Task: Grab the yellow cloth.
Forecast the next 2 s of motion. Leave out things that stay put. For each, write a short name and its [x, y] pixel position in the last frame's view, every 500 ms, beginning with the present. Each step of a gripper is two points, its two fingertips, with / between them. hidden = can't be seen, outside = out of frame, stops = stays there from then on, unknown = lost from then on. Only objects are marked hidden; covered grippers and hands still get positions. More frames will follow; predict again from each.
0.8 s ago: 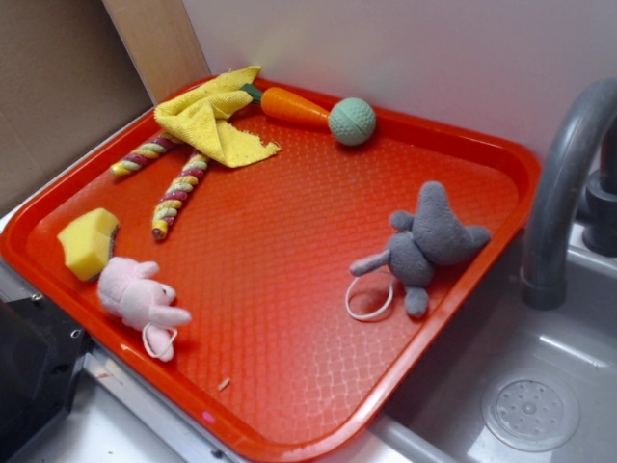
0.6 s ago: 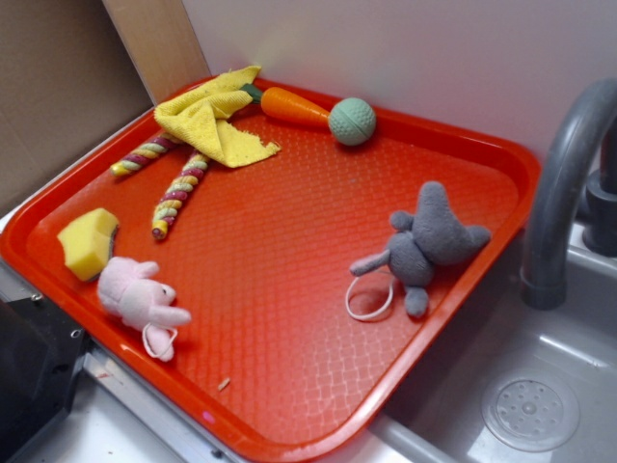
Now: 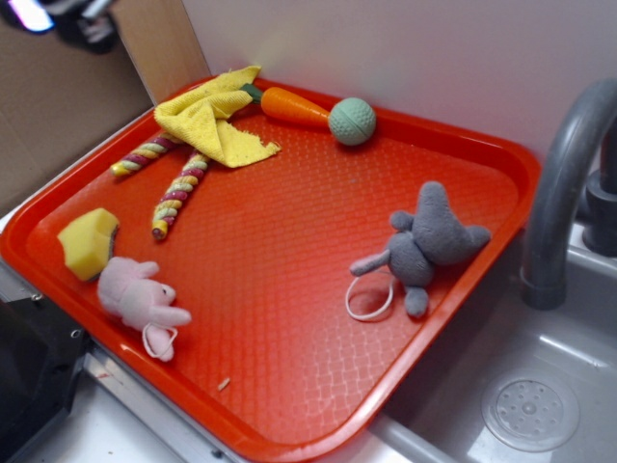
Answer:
robot's right gripper: [60, 21]/[109, 39] [142, 42]/[184, 61] [188, 57]/[224, 78] [207, 82]/[243, 102] [219, 105]/[237, 116]

